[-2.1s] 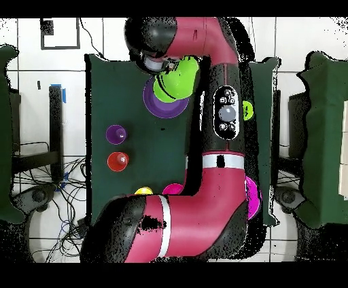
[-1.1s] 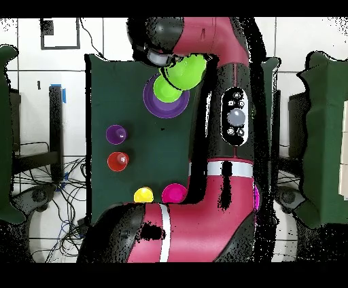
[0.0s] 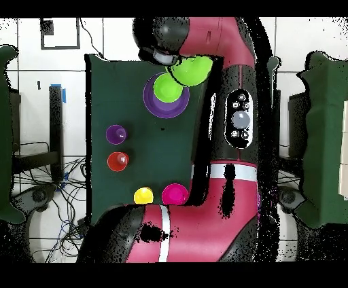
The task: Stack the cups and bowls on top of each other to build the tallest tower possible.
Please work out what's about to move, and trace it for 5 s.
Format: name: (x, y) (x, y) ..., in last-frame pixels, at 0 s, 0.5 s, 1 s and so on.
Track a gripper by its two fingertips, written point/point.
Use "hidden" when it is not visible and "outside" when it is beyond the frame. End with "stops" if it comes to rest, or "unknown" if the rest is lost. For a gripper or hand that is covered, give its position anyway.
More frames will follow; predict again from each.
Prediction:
large green bowl: (191, 65) (191, 65) (187, 68) (182, 70) (173, 72) (171, 77) (174, 82) (176, 85) (175, 85) (171, 84) (170, 84)
gripper: (171, 48)/(171, 48) (172, 49)/(172, 49) (170, 54)/(170, 54) (165, 55)/(165, 55) (158, 56)/(158, 56) (155, 61)/(155, 61) (159, 69)/(159, 69) (162, 71)/(162, 71) (161, 70)/(161, 70) (157, 65)/(157, 65) (158, 68)/(158, 68)

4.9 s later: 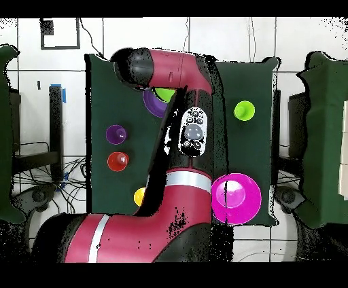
gripper: (157, 66)/(157, 66) (159, 70)/(159, 70) (160, 75)/(160, 75) (160, 74)/(163, 76) (155, 73)/(165, 78) (146, 73)/(156, 78) (142, 68)/(153, 73) (145, 64)/(156, 69) (149, 62)/(160, 68) (145, 65)/(157, 71) (130, 63)/(143, 69)

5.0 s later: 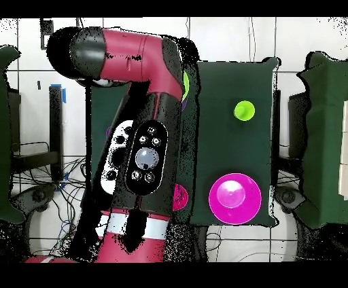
gripper: (122, 60)/(135, 67) (114, 60)/(127, 67) (113, 60)/(125, 68) (113, 60)/(125, 68) (115, 60)/(127, 68) (120, 59)/(132, 68) (120, 60)/(133, 68) (121, 61)/(133, 69) (125, 59)/(137, 67) (139, 59)/(151, 68) (159, 68)/(169, 77)

